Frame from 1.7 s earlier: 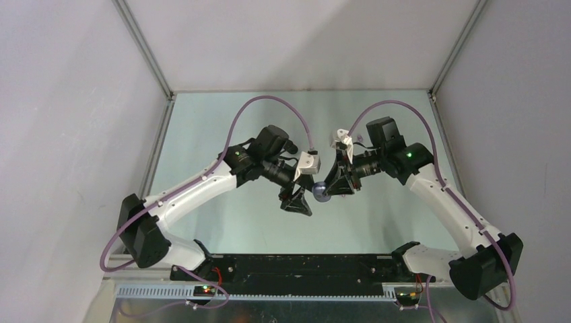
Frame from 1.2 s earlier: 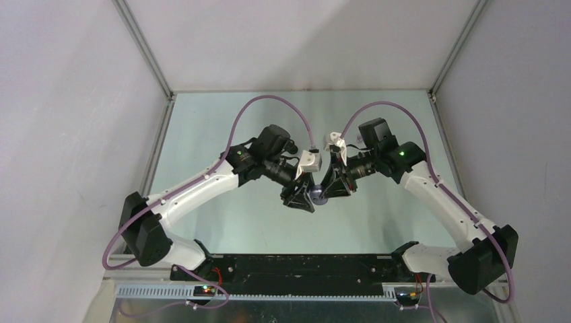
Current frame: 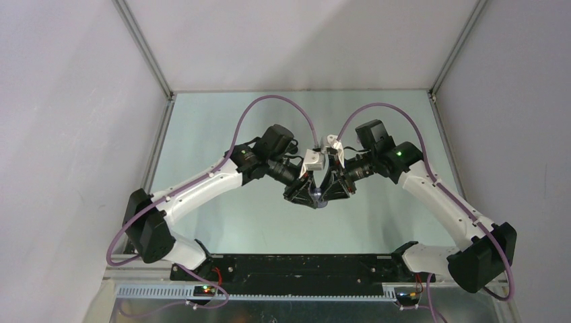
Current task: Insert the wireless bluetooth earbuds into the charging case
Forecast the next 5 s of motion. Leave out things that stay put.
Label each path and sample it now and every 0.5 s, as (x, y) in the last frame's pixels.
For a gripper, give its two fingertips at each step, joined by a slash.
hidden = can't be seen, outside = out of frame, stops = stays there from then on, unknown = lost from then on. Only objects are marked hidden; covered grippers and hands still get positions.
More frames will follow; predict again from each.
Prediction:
purple charging case: (319, 198) (319, 198) (313, 189) (298, 166) (303, 173) (308, 182) (310, 187) stops
robot's left gripper: (319, 200)/(318, 207) (320, 200)/(319, 207) (314, 189)/(313, 197) (298, 166)/(299, 173) (302, 169)/(302, 177) (306, 179)/(305, 186) (312, 189)/(311, 196) stops
robot's right gripper: (319, 198)/(318, 193) (321, 203)/(319, 182) (330, 193)/(330, 171) (328, 188)/(329, 165) (327, 187)/(328, 165) (318, 185)/(322, 162) (312, 187)/(316, 165) (312, 186)/(318, 163) (319, 180)/(326, 157) (315, 188)/(320, 163) (311, 191)/(317, 166)

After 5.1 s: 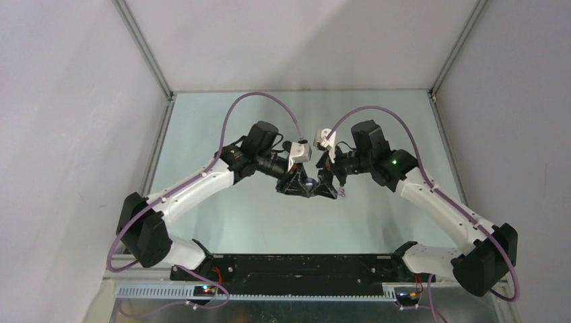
robot's right gripper: (311, 191)/(316, 167) (313, 187)/(320, 163) (316, 185)/(324, 161) (320, 180)/(329, 156) (323, 179)/(332, 153) (331, 161)/(345, 140) (345, 135)/(364, 127) (361, 128)/(376, 132) (370, 136)/(376, 138) (367, 138)/(372, 140) (363, 137)/(366, 138)

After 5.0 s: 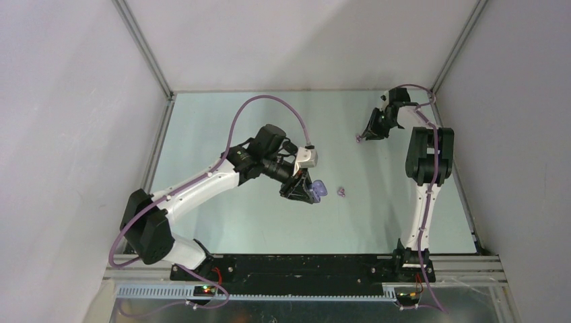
purple charging case: (317, 190) (317, 190) (317, 190) (317, 191) (318, 190) (309, 177) (292, 157) (289, 152) (292, 156) (300, 164) (301, 172)
purple earbud: (360, 138) (357, 138) (354, 137) (355, 134) (364, 115) (353, 118) (334, 127) (322, 142) (313, 161) (308, 166) (303, 169)
robot's left gripper: (315, 195)/(314, 202) (315, 195)/(314, 202) (315, 195)/(314, 202) (315, 196)/(314, 203) (316, 196)/(315, 203) (313, 179)/(312, 186) (291, 158)/(292, 165) (291, 160)/(291, 168) (296, 160)/(295, 168) (303, 168)/(302, 176) (303, 176)/(302, 185)
robot's right gripper: (363, 137)/(366, 138) (359, 136)/(363, 138) (356, 137)/(357, 138) (357, 139)/(357, 139) (370, 113)/(370, 113) (353, 120)/(353, 120) (338, 128)/(338, 128) (327, 138)/(327, 138) (317, 159)/(317, 159) (310, 164)/(310, 164) (307, 167)/(307, 166)

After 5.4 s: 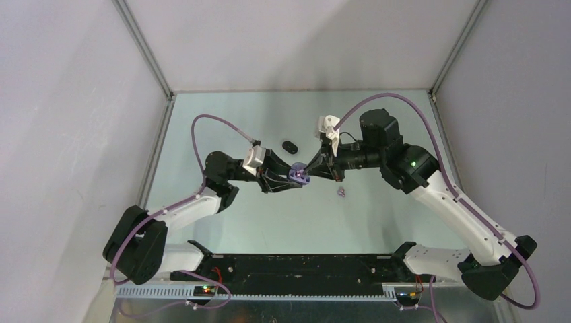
robot's right gripper: (304, 171)/(304, 171) (303, 174)/(303, 173) (300, 174)/(300, 174) (299, 173)/(299, 173) (298, 173)/(298, 172) (296, 174)/(296, 174) (296, 176)/(296, 175) (297, 177)/(297, 177) (298, 180)/(298, 180) (299, 186)/(299, 183) (300, 187)/(300, 181)

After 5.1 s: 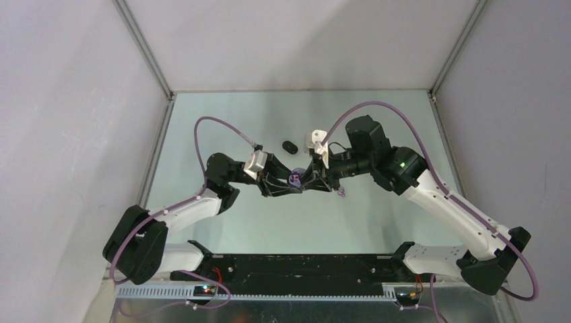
robot's right gripper: (300, 186)/(300, 180) (299, 181)/(300, 175) (298, 179)/(299, 173) (299, 178)/(300, 172) (300, 174)/(301, 169) (300, 174)/(301, 169) (295, 178)/(296, 173) (294, 178)/(295, 173) (330, 164)/(337, 143) (347, 173)/(356, 161) (342, 179)/(347, 173)

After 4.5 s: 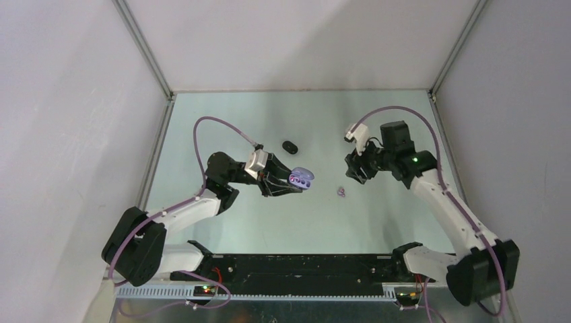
purple earbud: (341, 191) (341, 191) (341, 193) (340, 203) (339, 204) (339, 204) (339, 204) (339, 205) stops
robot's right gripper: (347, 173)/(355, 162) (341, 180)/(346, 174) (342, 188)/(346, 182) (345, 202)/(348, 196) (345, 204)/(347, 199) (340, 180)/(342, 177) (342, 193)/(344, 190) (343, 202)/(344, 201) (342, 209)/(343, 208) (343, 208)/(343, 207) (342, 203)/(343, 200)

